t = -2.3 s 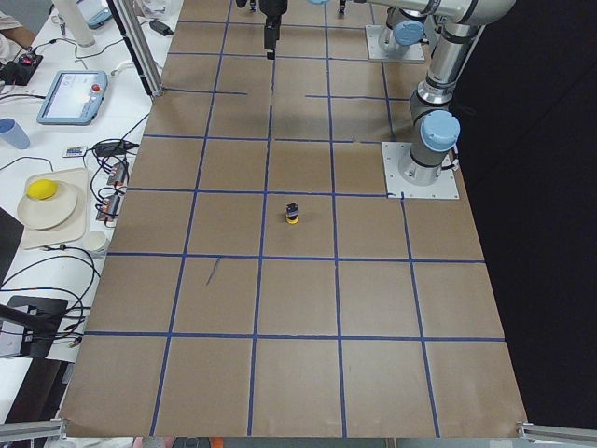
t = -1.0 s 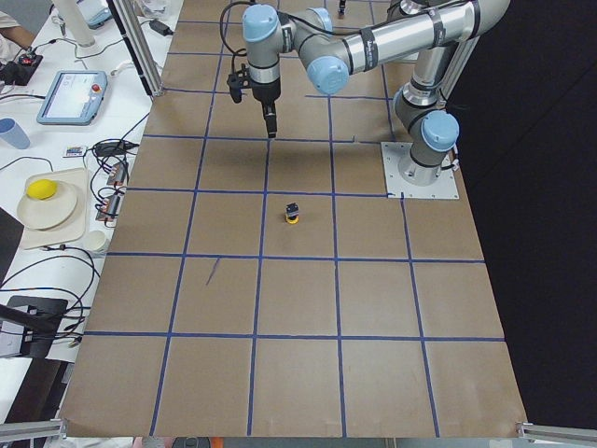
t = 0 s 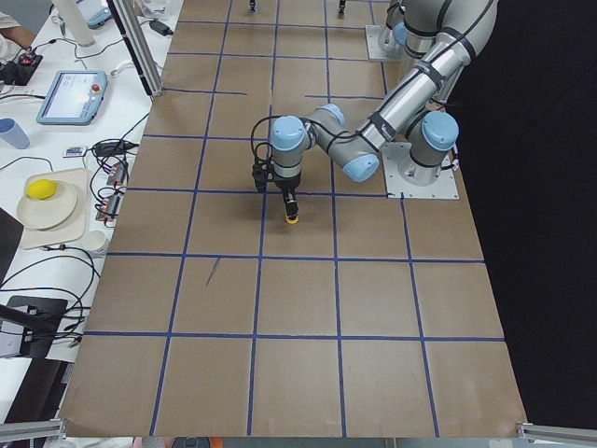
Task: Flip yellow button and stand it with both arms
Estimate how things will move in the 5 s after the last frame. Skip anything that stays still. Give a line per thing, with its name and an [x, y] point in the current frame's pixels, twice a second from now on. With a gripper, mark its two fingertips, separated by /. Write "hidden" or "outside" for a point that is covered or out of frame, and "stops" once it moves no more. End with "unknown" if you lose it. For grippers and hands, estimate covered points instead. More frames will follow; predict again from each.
robot's left gripper: [291, 215]/[286, 193] [299, 223]/[293, 201] [297, 220]/[292, 199] [295, 219]/[290, 199] [294, 215]/[292, 206] [289, 202]/[287, 194] [276, 140]/[275, 131] [272, 75]/[271, 65] [274, 29]/[274, 18] outside outside

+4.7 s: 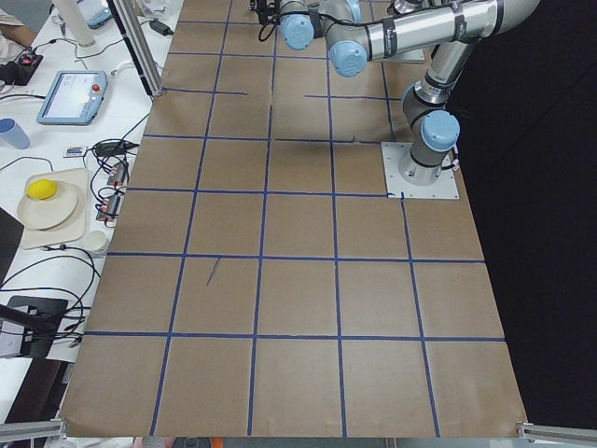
robot's left gripper: outside outside outside outside outside outside outside outside [287, 18]/outside [289, 47]/[285, 18] [287, 67]/[283, 41]

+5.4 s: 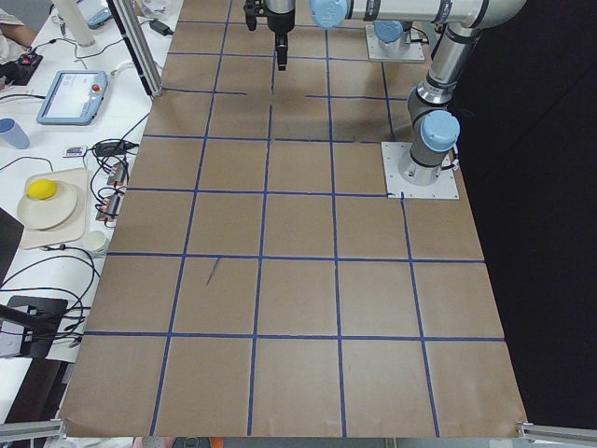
robot's left gripper: [282, 72]/[280, 51] [286, 73]/[286, 54] [285, 78]/[286, 60] [284, 81]/[284, 62] stops
robot's right gripper: outside outside outside outside [292, 1]/outside [294, 1]/outside [294, 2]/outside [295, 5]/outside outside outside outside

